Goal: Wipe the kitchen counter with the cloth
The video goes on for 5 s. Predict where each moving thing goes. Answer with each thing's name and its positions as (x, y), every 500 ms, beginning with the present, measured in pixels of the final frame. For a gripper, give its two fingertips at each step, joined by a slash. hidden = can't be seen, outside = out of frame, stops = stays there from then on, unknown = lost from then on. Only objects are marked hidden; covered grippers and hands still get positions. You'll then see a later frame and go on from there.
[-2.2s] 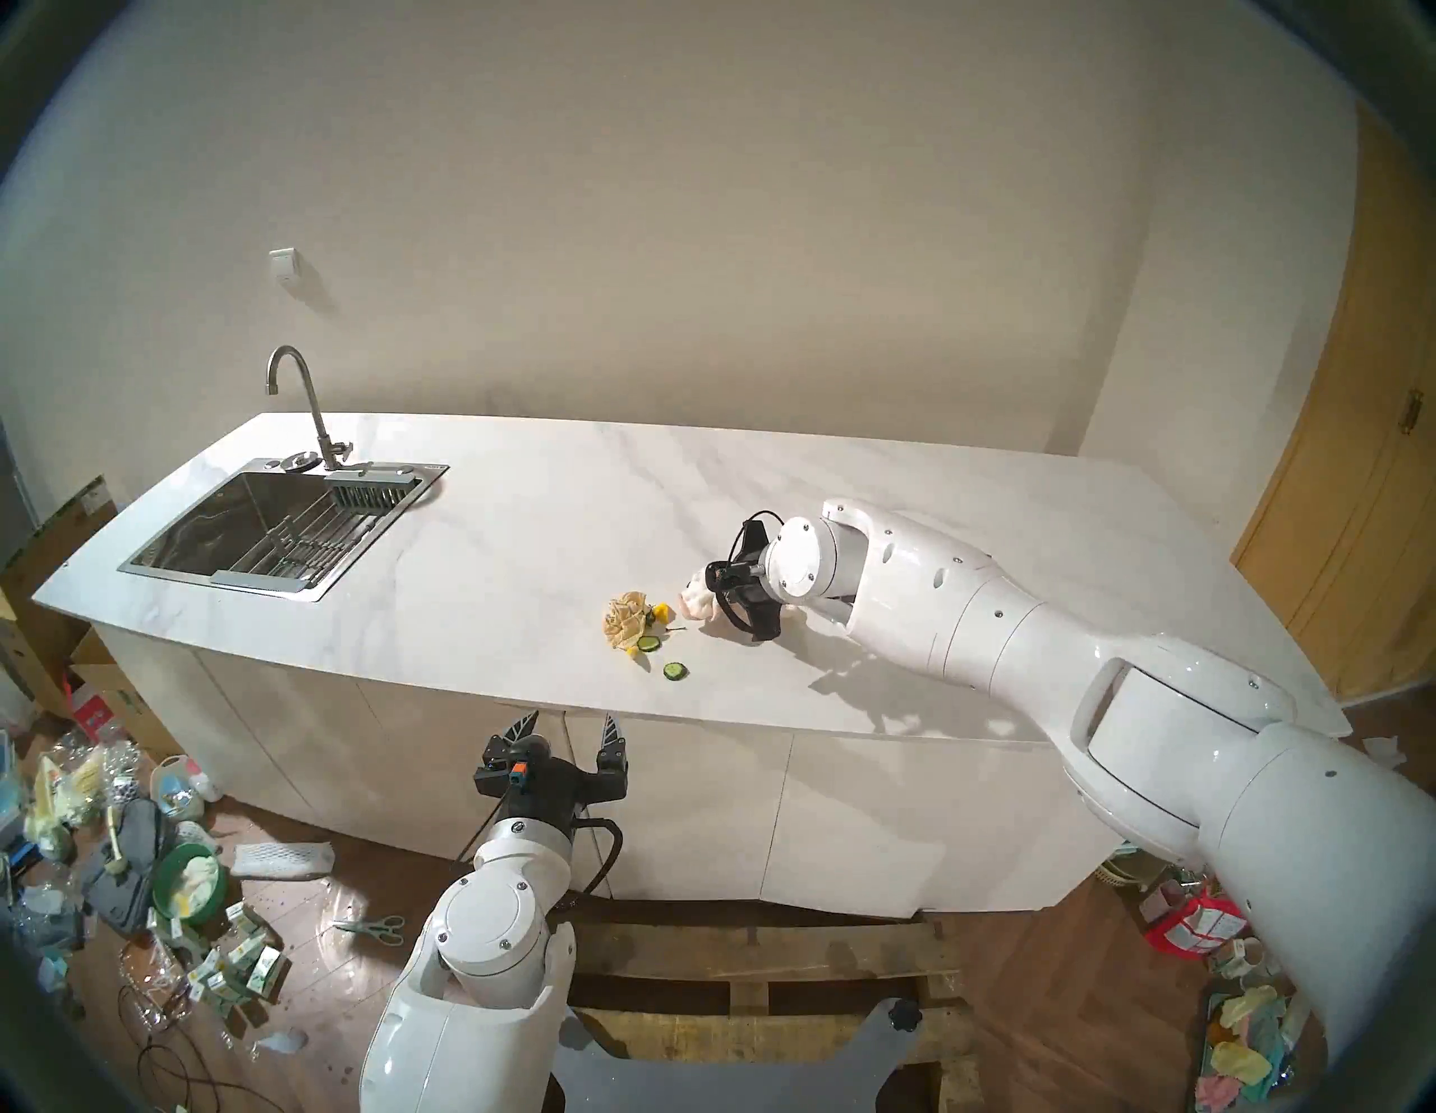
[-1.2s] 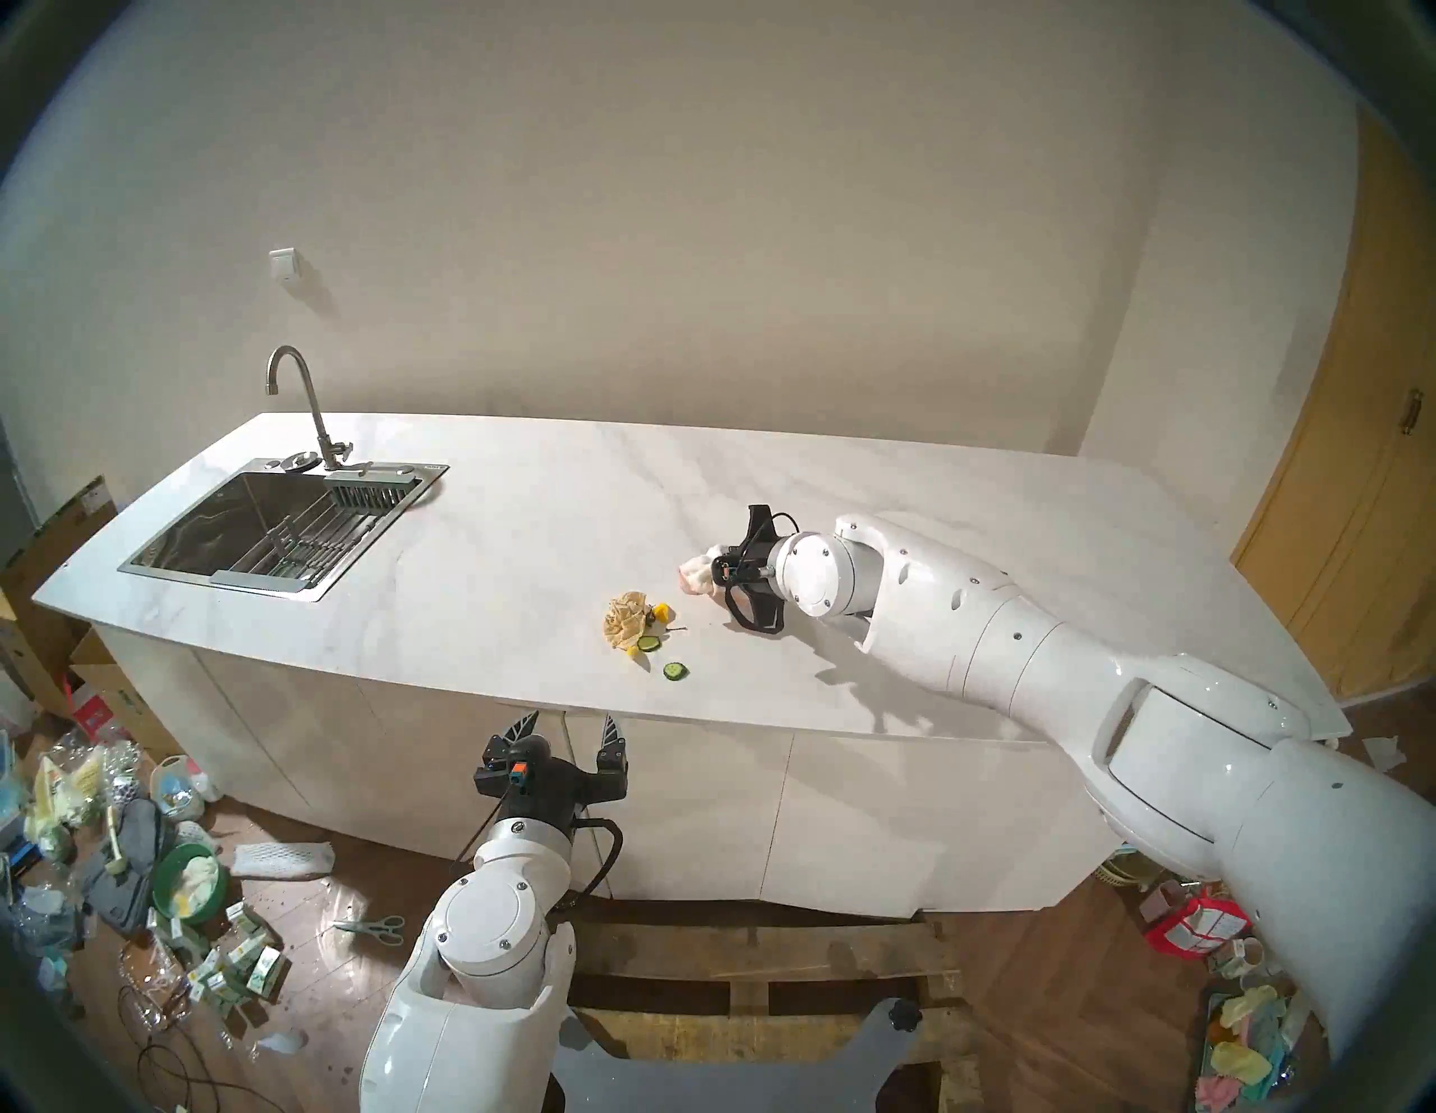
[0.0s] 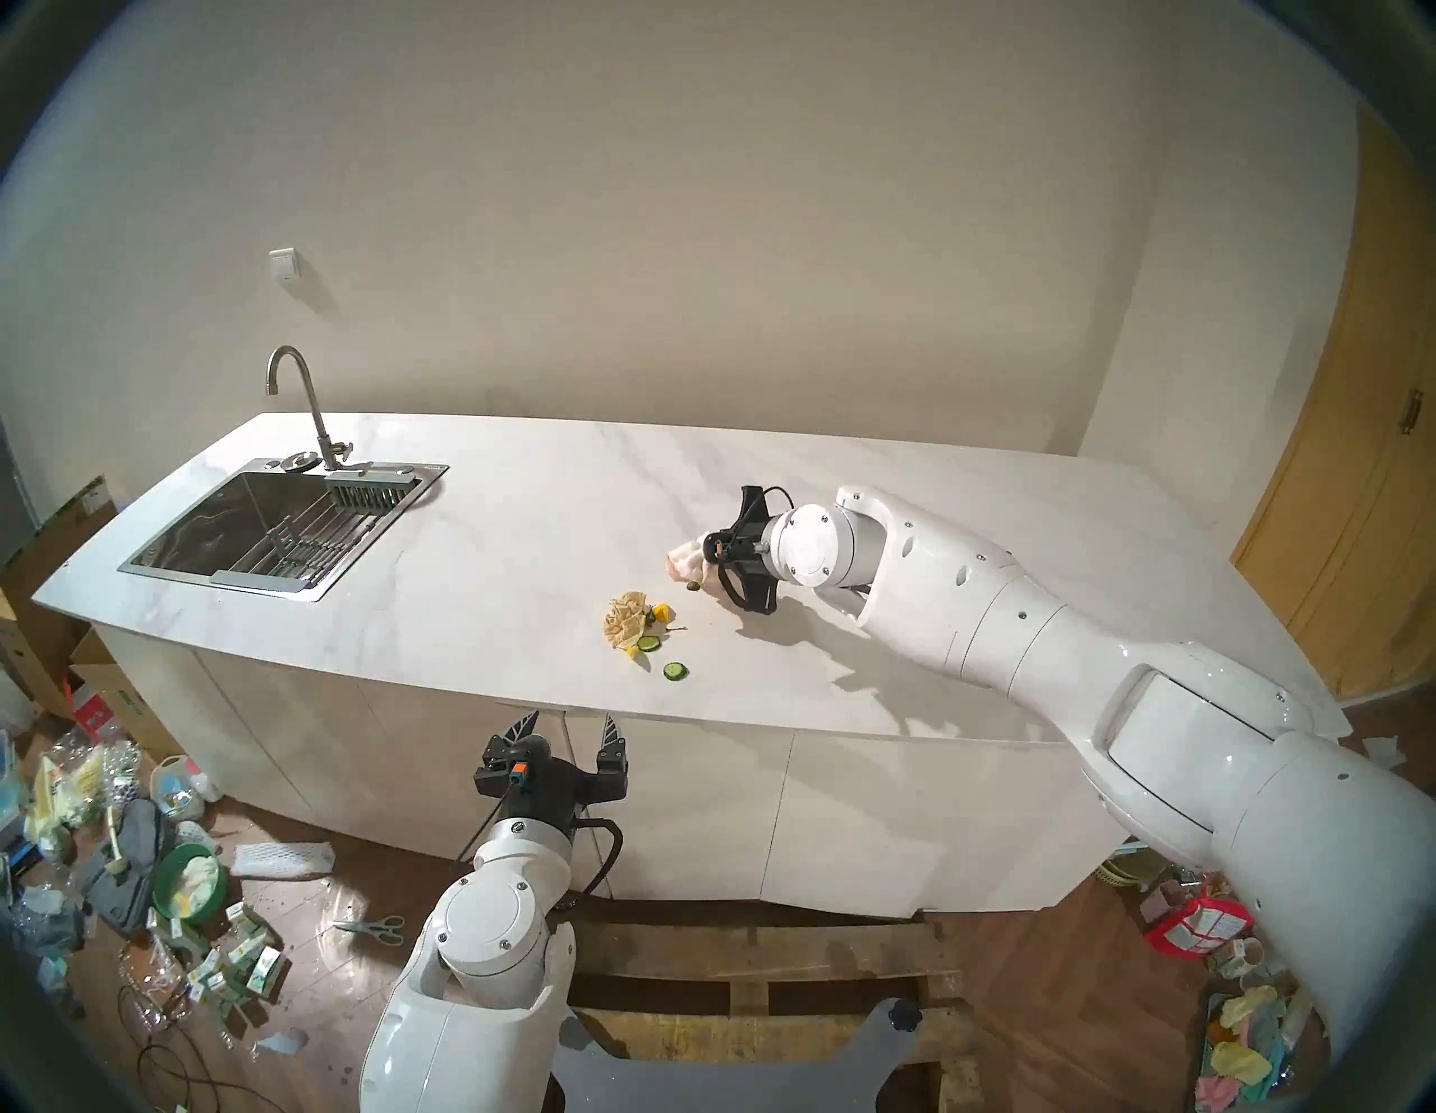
pale pink cloth: (700, 566) (722, 583) (713, 591) (710, 592) (727, 566) (709, 592) (693, 601) (714, 561) (741, 554) (747, 573) (722, 613)
robot's right gripper: (706, 558)/(706, 560) (734, 578)/(734, 580) (721, 589)/(721, 592) (713, 597)/(714, 599) (733, 557)/(733, 559) (714, 587)/(714, 589) (698, 601)/(699, 603) (718, 547)/(718, 549) (751, 542)/(751, 544) (759, 561)/(759, 563) (736, 597)/(736, 600)

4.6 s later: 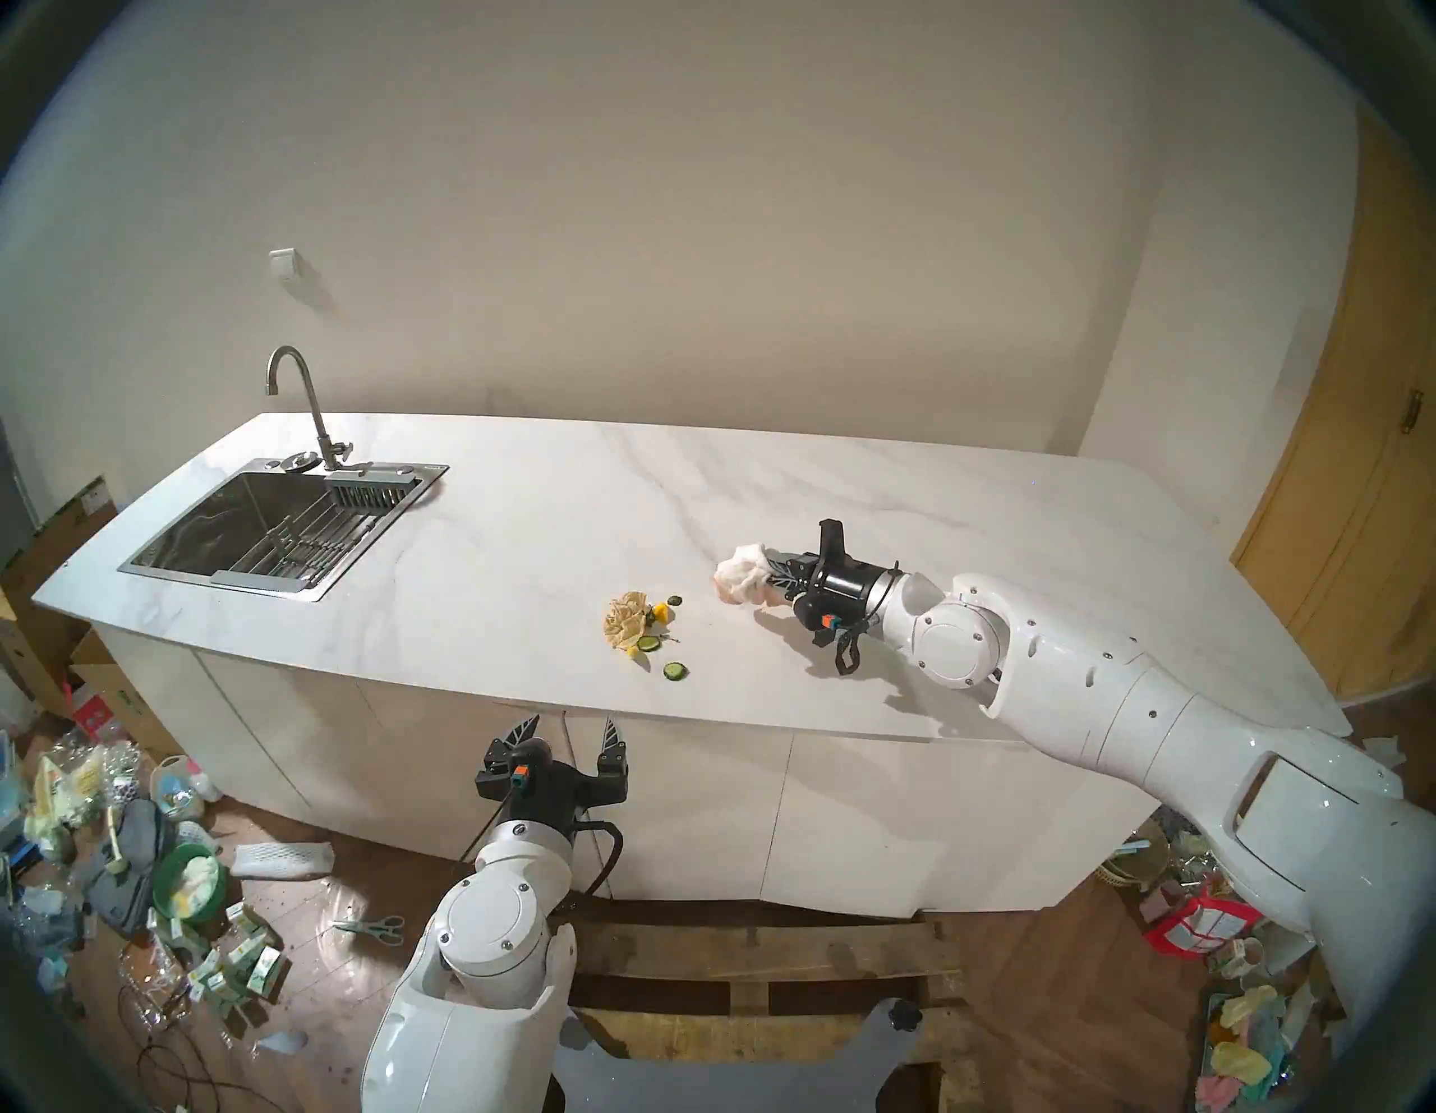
pale pink cloth: (747, 577) (716, 622) (709, 634) (703, 646) (695, 656) (682, 659) (678, 653) (700, 658) (710, 673) (702, 679) (691, 678)
robot's right gripper: (757, 567)/(756, 570) (729, 610)/(729, 613) (708, 655)/(708, 658) (705, 657)/(705, 660) (719, 644)/(718, 647) (713, 645)/(712, 648) (695, 647)/(694, 650) (715, 656)/(714, 659) (728, 665)/(728, 667) (714, 674)/(714, 677) (708, 677)/(707, 679)

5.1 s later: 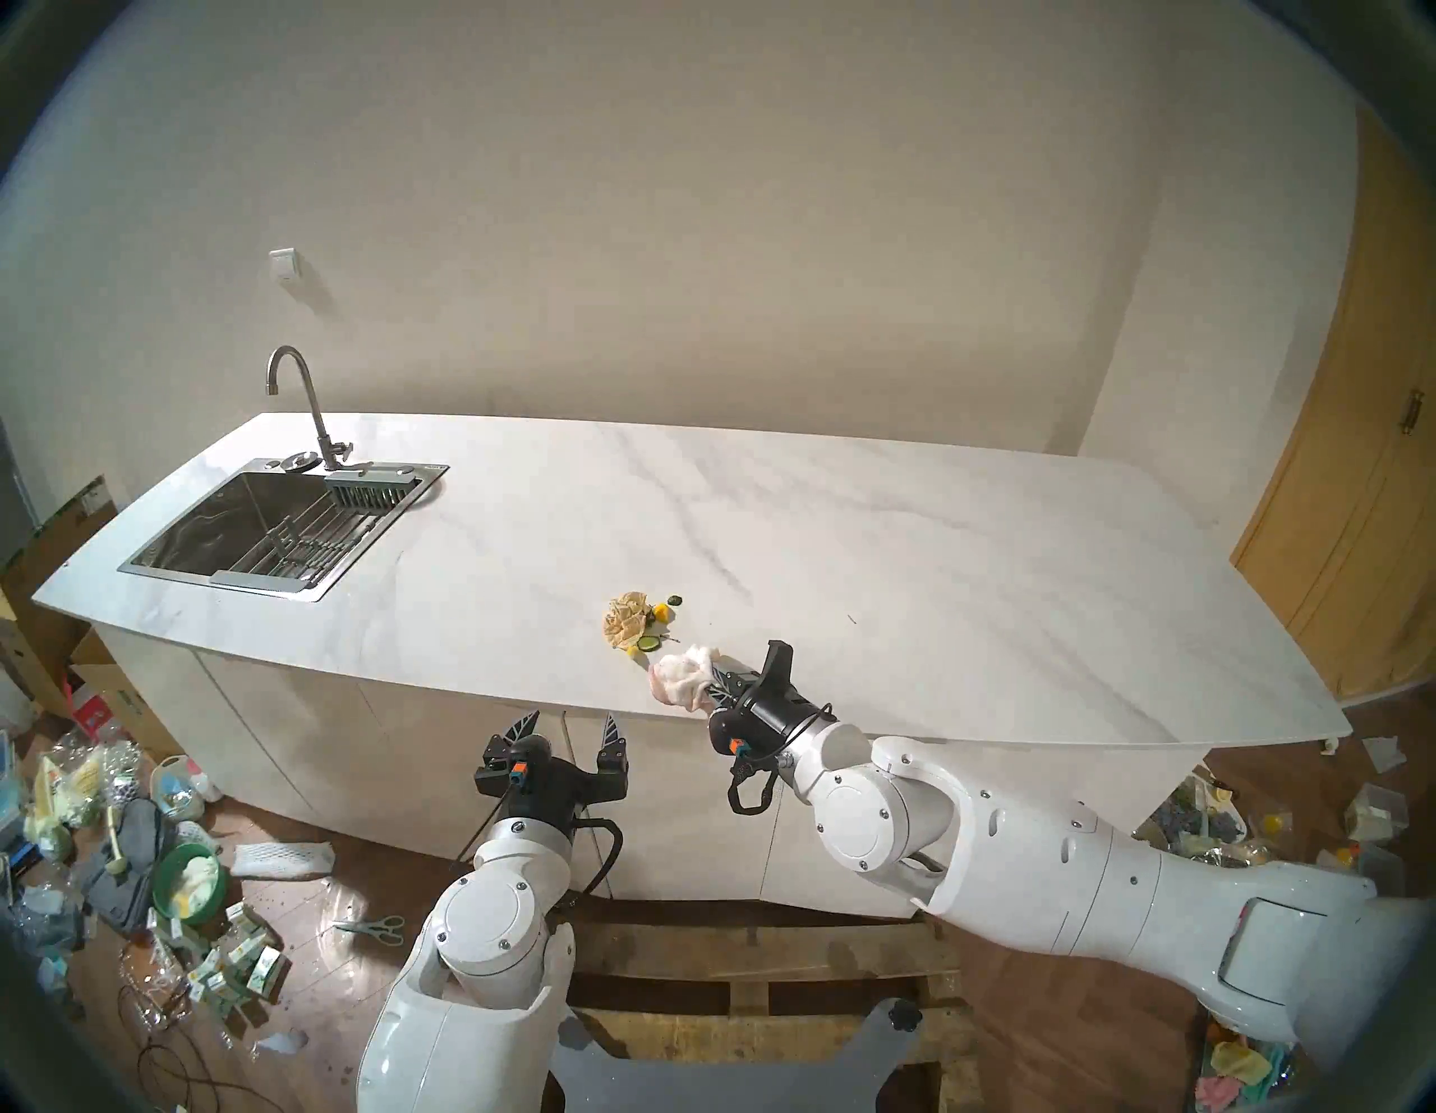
pale pink cloth: (689, 678) (673, 666) (657, 649) (660, 644) (746, 597) (814, 568) (875, 550) (871, 595) (837, 606) (756, 619) (720, 608)
robot's right gripper: (704, 676)/(704, 678) (685, 663)/(684, 665) (670, 644)/(669, 647) (673, 640)/(672, 643) (756, 598)/(755, 600) (826, 566)/(825, 568) (888, 549)/(886, 551) (879, 600)/(878, 602) (842, 615)/(842, 617) (757, 633)/(756, 635) (722, 617)/(721, 619)

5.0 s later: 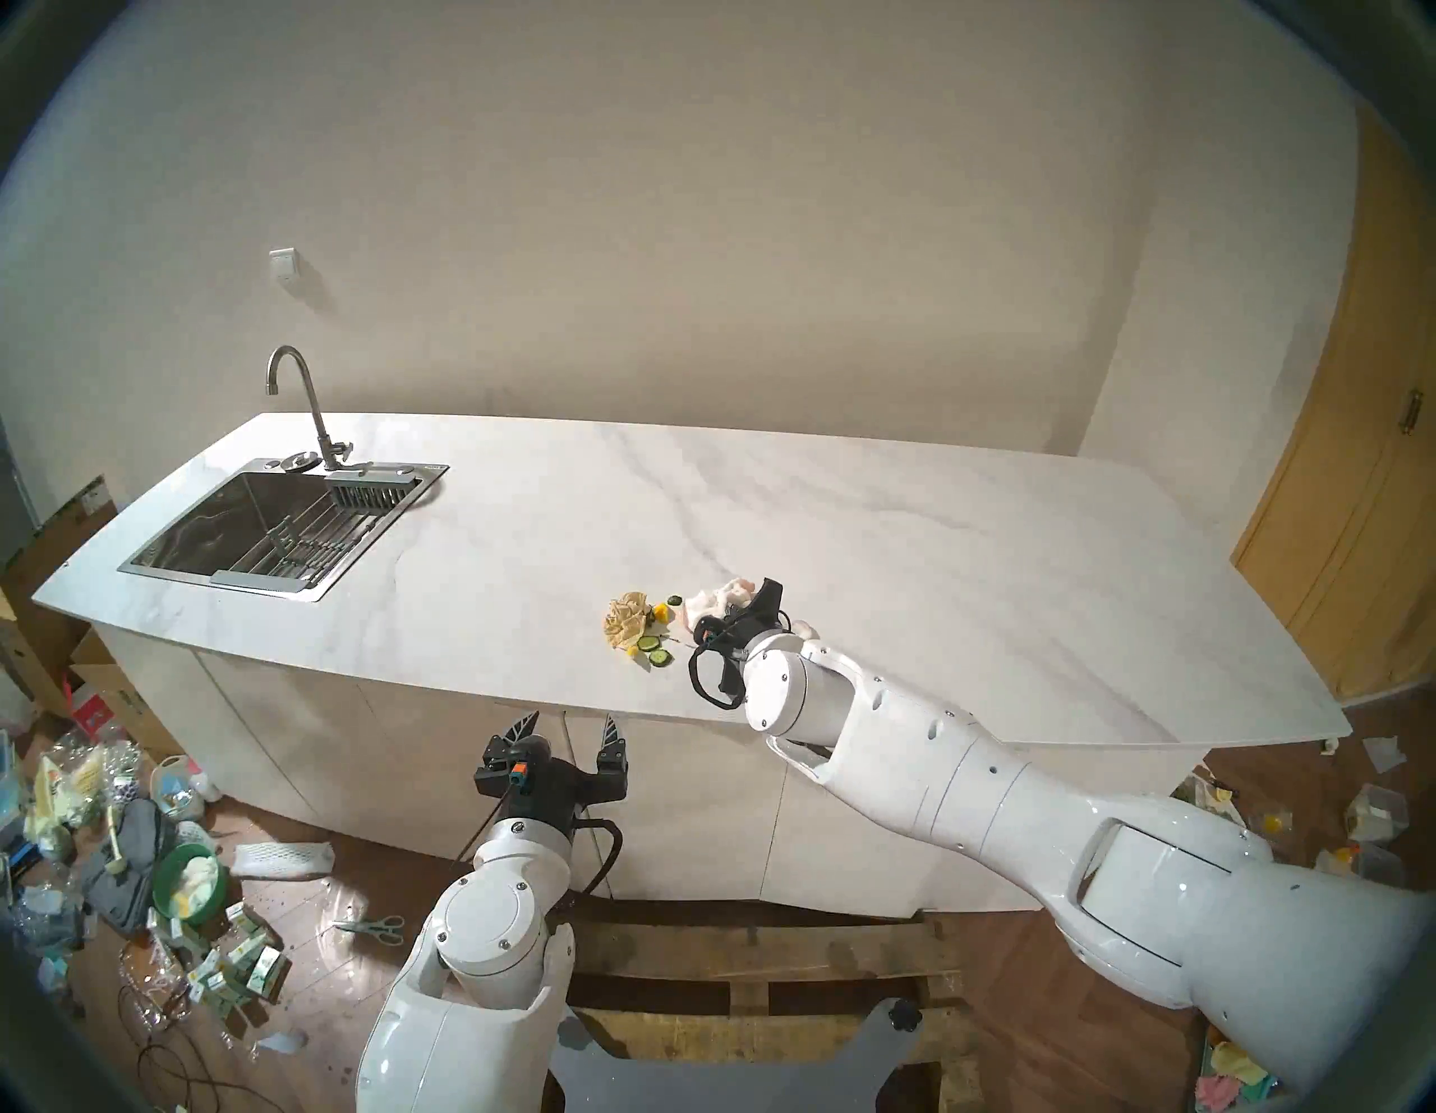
pale pink cloth: (720, 608) (752, 572) (817, 559) (835, 597) (852, 613) (868, 629) (889, 655) (898, 665) stops
robot's right gripper: (722, 617)/(721, 619) (760, 574)/(759, 575) (830, 559)/(829, 561) (846, 591)/(844, 594) (851, 570)/(829, 626) (896, 524)/(877, 585) (924, 582)/(916, 647) (925, 615)/(942, 678) (958, 588)/(986, 643) (998, 550)/(997, 612) (1041, 560)/(1014, 614)

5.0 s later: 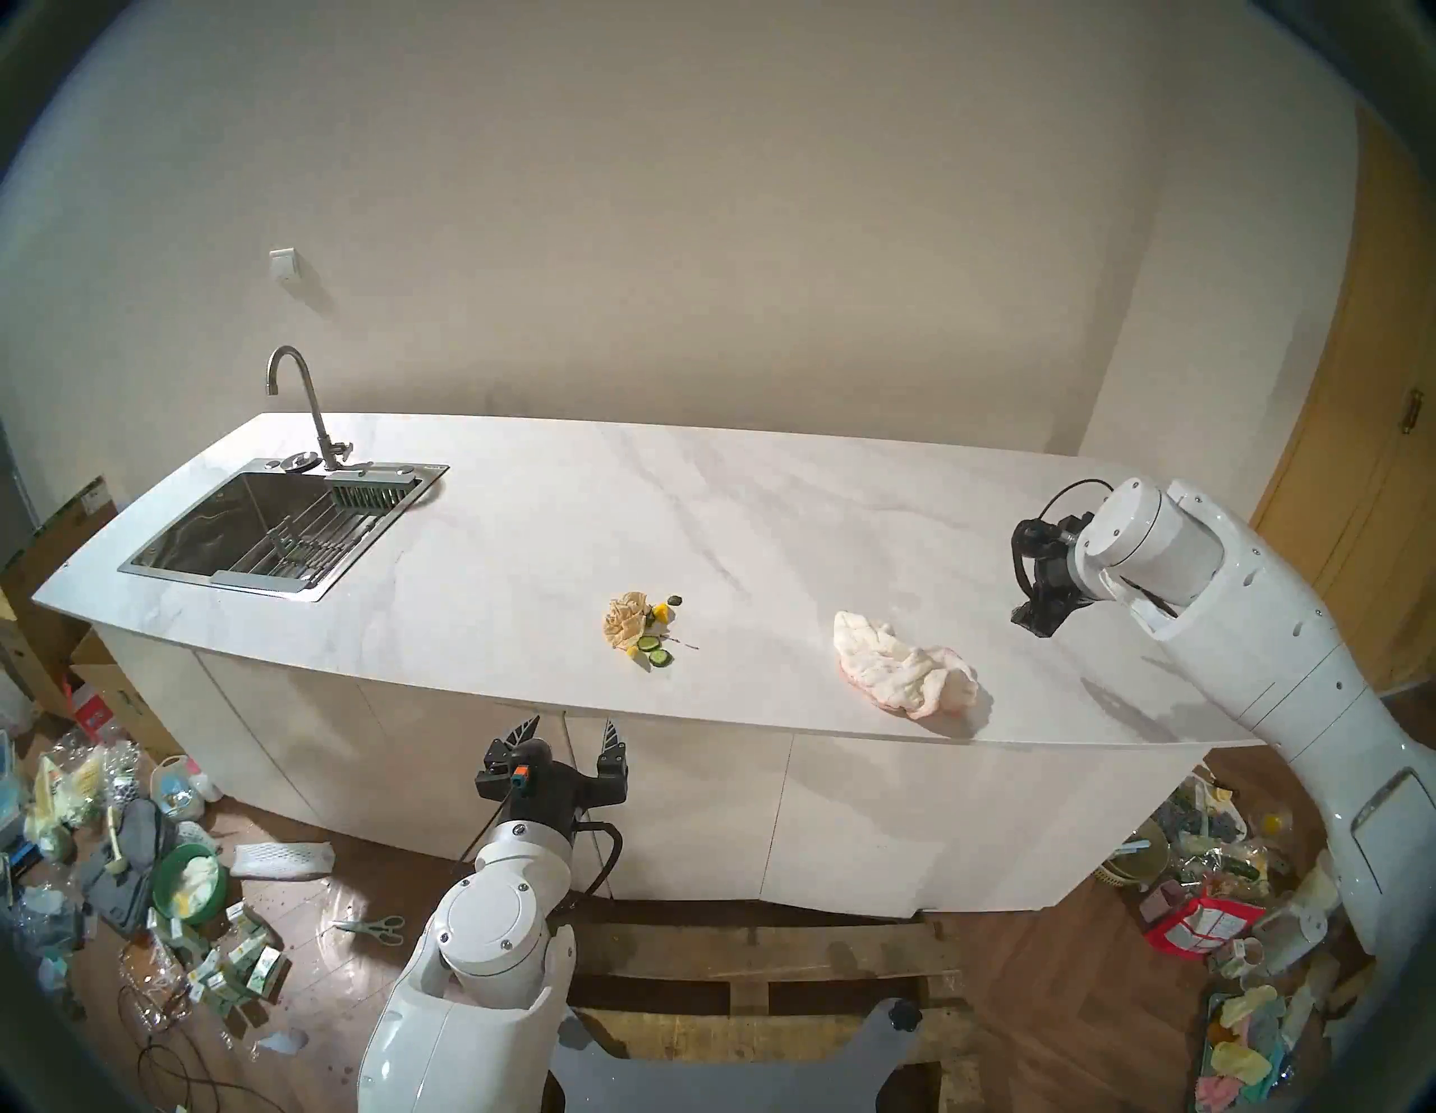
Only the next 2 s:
robot's right gripper: (1041, 560)/(1014, 614) (1052, 569)/(1011, 607) (1063, 570)/(1012, 591) (1085, 563)/(1030, 564) (1082, 558)/(1025, 553)

